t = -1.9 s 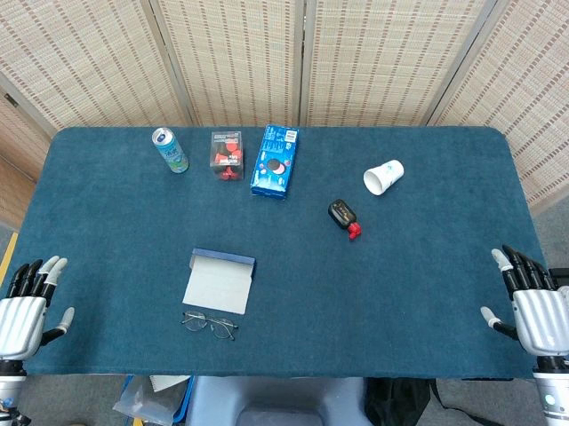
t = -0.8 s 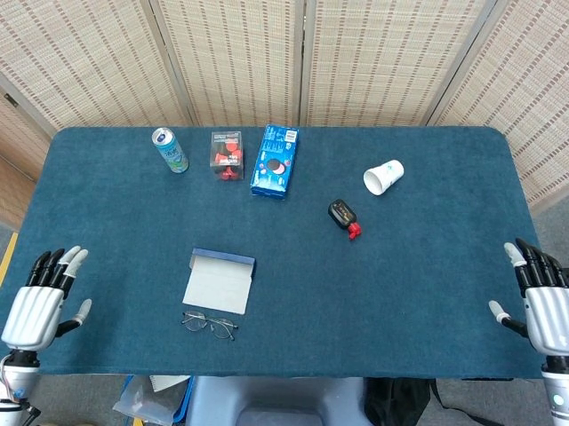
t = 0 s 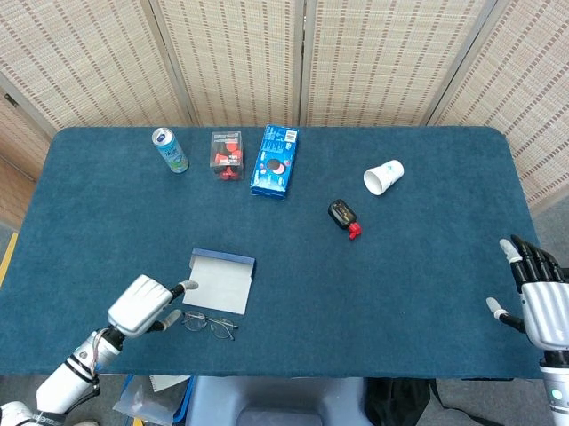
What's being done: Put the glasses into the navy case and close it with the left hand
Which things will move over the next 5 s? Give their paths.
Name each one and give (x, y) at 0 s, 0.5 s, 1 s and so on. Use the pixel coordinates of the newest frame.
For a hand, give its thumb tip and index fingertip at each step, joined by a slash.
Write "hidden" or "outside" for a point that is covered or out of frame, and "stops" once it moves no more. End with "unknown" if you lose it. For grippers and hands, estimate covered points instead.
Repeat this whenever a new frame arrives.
thin-framed glasses: (210, 325) (210, 325) (210, 325) (210, 325) (210, 325) (210, 324) (208, 323) (208, 310) (218, 296) (222, 282) (219, 275)
left robot hand: (180, 311)/(196, 285) (209, 325)/(225, 304) (213, 328)/(224, 312) (215, 326)/(223, 314) (214, 325)/(219, 315) (213, 324)/(217, 317) (213, 322)/(216, 316) (211, 309)/(214, 303) (215, 296)/(219, 289) (218, 284)/(224, 275) (216, 276)/(222, 266)
right robot hand: (488, 299)/(501, 241) (490, 300)/(502, 242) (492, 302)/(505, 243) (494, 304)/(509, 246) (496, 304)/(510, 246) (496, 305)/(510, 247) (495, 306)/(510, 248) (495, 306)/(510, 248) (499, 308)/(515, 249) (502, 309)/(520, 250) (503, 309)/(521, 251)

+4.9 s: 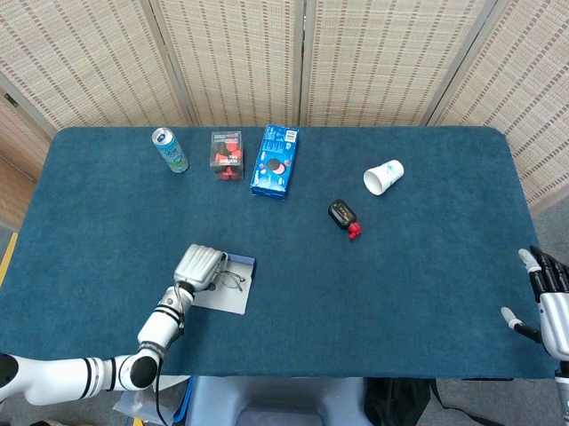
left robot hand: (216, 277)/(222, 267) (216, 274)/(223, 264) (216, 275)/(229, 253) (233, 277)/(252, 243) (239, 278)/(260, 239) (235, 274)/(255, 233) (227, 271)/(246, 227) (216, 275)/(236, 229) (204, 295)/(228, 250) (197, 307)/(226, 266) (197, 308)/(227, 267)

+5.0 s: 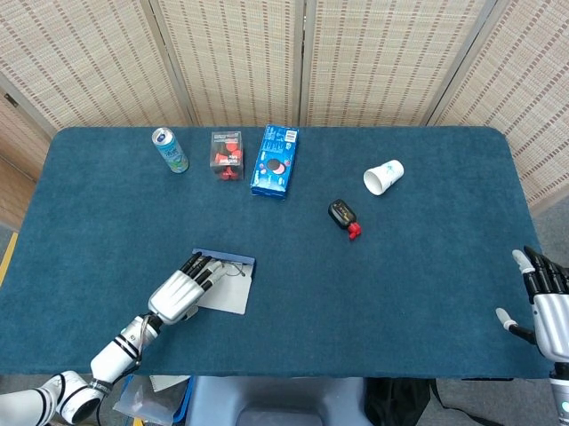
thin-framed glasses: (220, 267) (220, 267) (220, 267) (225, 259) (231, 253) (235, 249) (236, 248) (236, 248) (226, 256) (210, 268) (196, 280)
navy glasses case: (220, 280) (220, 280) (220, 280) (225, 273) (231, 264) (237, 255) (239, 252) (238, 252) (229, 261) (213, 274) (201, 283)
left robot hand: (197, 308)/(227, 267) (197, 308)/(225, 267) (198, 307)/(224, 267) (200, 299)/(227, 256) (207, 286)/(227, 244) (217, 271)/(231, 226) (225, 267)/(231, 242) (227, 269)/(230, 251) (213, 275)/(218, 259) (193, 287)/(199, 270) (183, 290)/(190, 273)
right robot hand: (497, 310)/(513, 251) (499, 311)/(516, 252) (501, 311)/(517, 253) (501, 311)/(519, 254) (502, 311)/(521, 253) (504, 311)/(524, 253) (507, 311)/(527, 254) (508, 311)/(529, 253) (503, 310)/(522, 252) (496, 311)/(513, 253) (491, 314)/(507, 256)

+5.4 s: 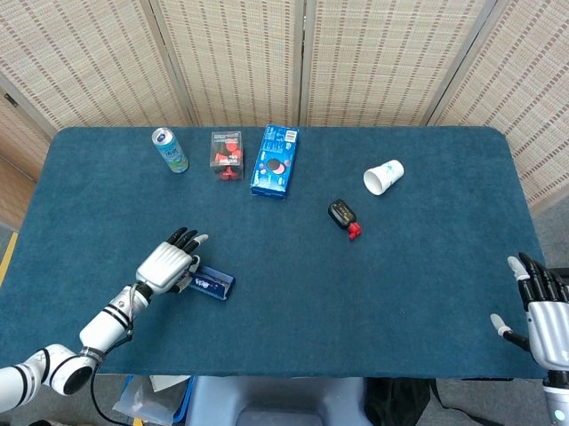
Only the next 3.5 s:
left robot hand: (191, 278)/(197, 261) (194, 267)/(204, 250) (191, 266)/(207, 236) (185, 282)/(205, 249) (188, 285)/(209, 248) (181, 282)/(195, 235) (144, 281)/(143, 225) (113, 289)/(100, 233)

